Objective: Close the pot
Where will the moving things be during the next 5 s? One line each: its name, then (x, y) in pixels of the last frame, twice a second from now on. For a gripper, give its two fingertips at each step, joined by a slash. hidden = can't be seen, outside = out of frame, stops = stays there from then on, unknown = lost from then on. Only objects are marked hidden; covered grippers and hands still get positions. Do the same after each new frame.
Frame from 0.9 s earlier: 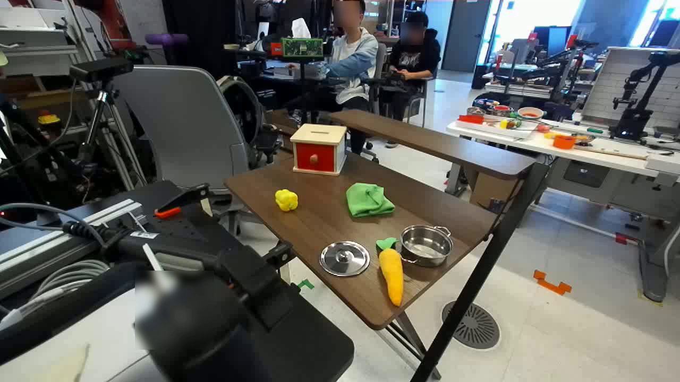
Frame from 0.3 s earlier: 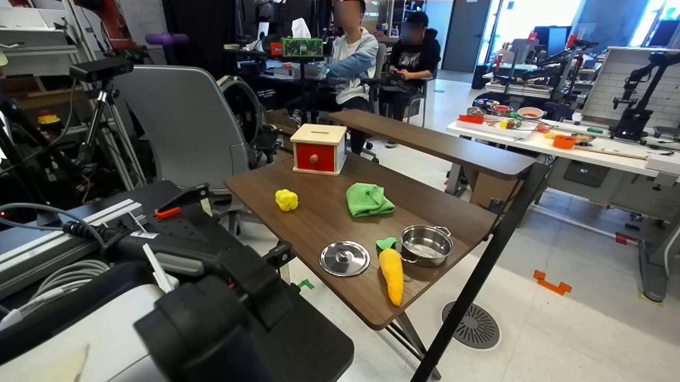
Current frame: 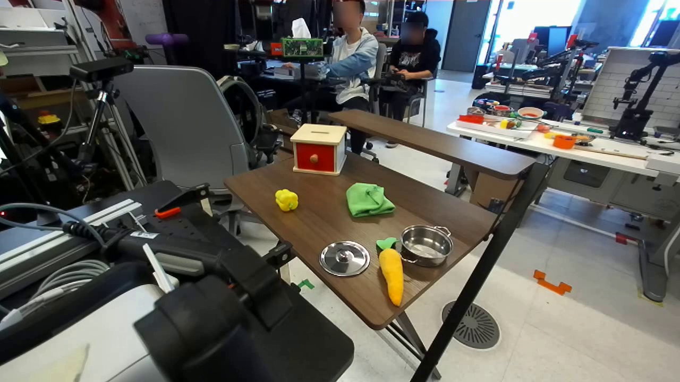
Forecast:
silver pot lid: (344, 258) (344, 258) (344, 258) (344, 258) (344, 258) (344, 258) (345, 259) (349, 256) (371, 226) (413, 222) (431, 234)
gripper: (267, 40)/(252, 31) (294, 149)/(282, 128) (313, 230)/(304, 201) (339, 263)/(330, 232) (348, 275)/(340, 244) (348, 266)/(340, 240) (345, 261)/(342, 251) (348, 258)/(347, 252) (369, 229)/(367, 223) (412, 218)/(411, 211) (433, 240)/(432, 233)

